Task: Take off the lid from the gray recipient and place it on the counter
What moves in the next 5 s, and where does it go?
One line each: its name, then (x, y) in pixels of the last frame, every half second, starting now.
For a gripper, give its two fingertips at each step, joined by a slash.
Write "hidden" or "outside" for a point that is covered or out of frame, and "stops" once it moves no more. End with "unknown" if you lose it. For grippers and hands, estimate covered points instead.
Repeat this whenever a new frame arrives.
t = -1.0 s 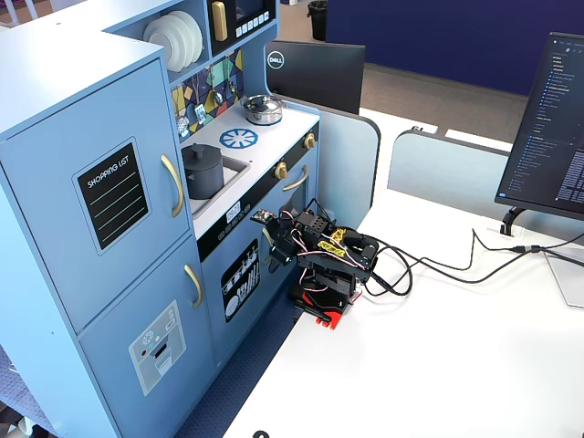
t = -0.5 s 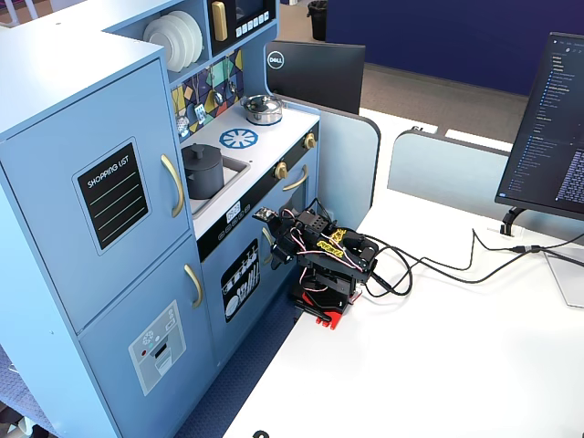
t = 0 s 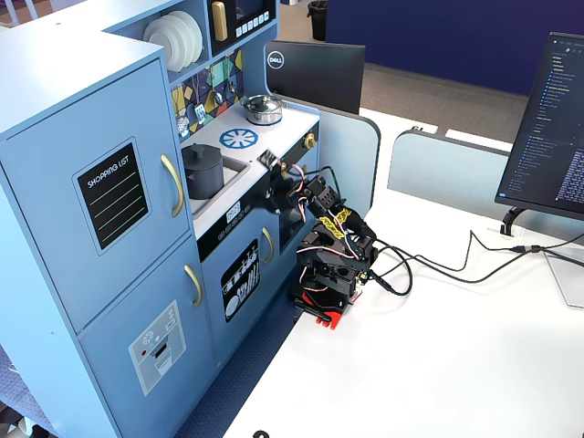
gray pot lid: (201, 156) (201, 156) (201, 156) (201, 156) (201, 156) (200, 151) (215, 132) (245, 129) (251, 135) (251, 142) (251, 150)
black robot gripper: (249, 204)/(254, 201) (222, 174)/(234, 166) (203, 162)/(215, 149) (189, 162)/(196, 146) (186, 160)/(192, 148) (188, 151)/(192, 145) (209, 131)/(213, 126) (239, 128)/(245, 123) (245, 133)/(251, 129) (245, 141)/(250, 136) (245, 149)/(250, 144)

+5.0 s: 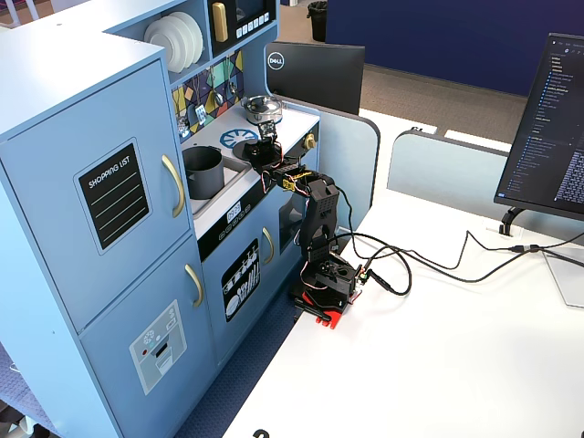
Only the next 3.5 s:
black robot gripper: (245, 149)/(250, 144) (235, 148)/(254, 142) (235, 145)/(257, 139) (245, 134)/(264, 131) (266, 204)/(269, 202) (265, 255)/(267, 253) (270, 271)/(273, 268) (270, 271)/(273, 268)

